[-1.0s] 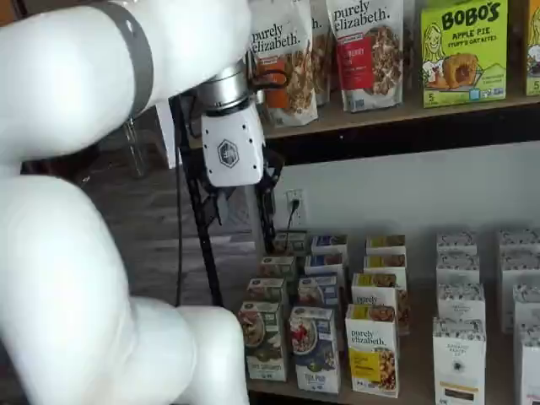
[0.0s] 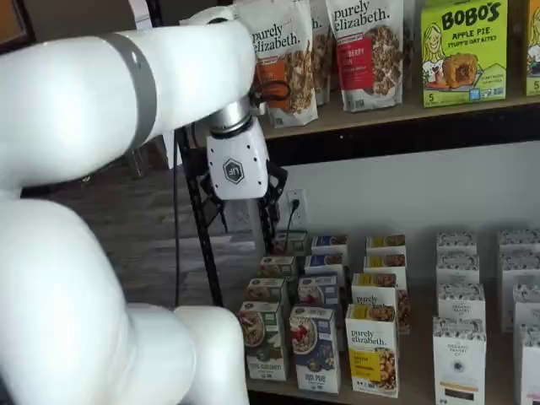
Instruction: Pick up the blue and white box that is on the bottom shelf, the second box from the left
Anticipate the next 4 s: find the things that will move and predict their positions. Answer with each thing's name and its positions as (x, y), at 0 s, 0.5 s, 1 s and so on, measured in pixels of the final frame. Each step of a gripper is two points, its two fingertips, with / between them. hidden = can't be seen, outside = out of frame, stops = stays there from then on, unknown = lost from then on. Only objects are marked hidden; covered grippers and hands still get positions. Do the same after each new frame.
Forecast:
gripper: (232, 222)/(274, 221) (238, 246)/(278, 245) (246, 274)/(285, 274) (249, 294)/(286, 295) (254, 307)/(290, 308) (260, 314)/(295, 315) (269, 318)/(302, 319) (277, 320)/(310, 321) (282, 319)/(314, 319)

